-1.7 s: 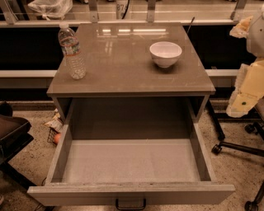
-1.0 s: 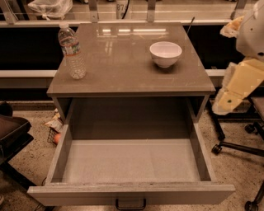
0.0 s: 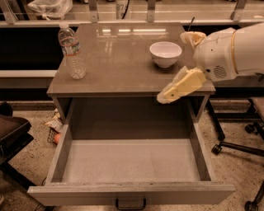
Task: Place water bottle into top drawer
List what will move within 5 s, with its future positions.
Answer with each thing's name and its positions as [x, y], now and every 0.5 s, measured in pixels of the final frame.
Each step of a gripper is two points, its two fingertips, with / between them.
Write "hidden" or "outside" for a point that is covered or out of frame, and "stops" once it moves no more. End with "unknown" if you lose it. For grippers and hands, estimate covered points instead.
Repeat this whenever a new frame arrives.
robot gripper: [160, 99]/[182, 36] [151, 97]/[176, 35] [135, 85]/[162, 31] [114, 67]/[145, 27] [93, 50]/[127, 22] [74, 44]/[107, 19] [64, 48]/[98, 23] [56, 54]/[91, 30] [56, 50]/[81, 33] [58, 44]/[72, 34] [56, 42]/[69, 33]

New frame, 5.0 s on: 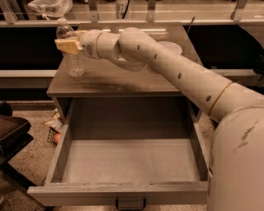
clear plastic water bottle: [71, 49] [72, 38] [95, 59] [116, 86] [113, 94] [101, 121] [97, 135] [95, 147] stops
robot gripper: [56, 42]/[69, 33] [57, 32]/[74, 20] [80, 55]/[99, 39] [103, 85]/[121, 66] [100, 93]/[117, 75] [90, 121]/[104, 103] [86, 137]/[99, 117] [85, 148]/[97, 129] stops

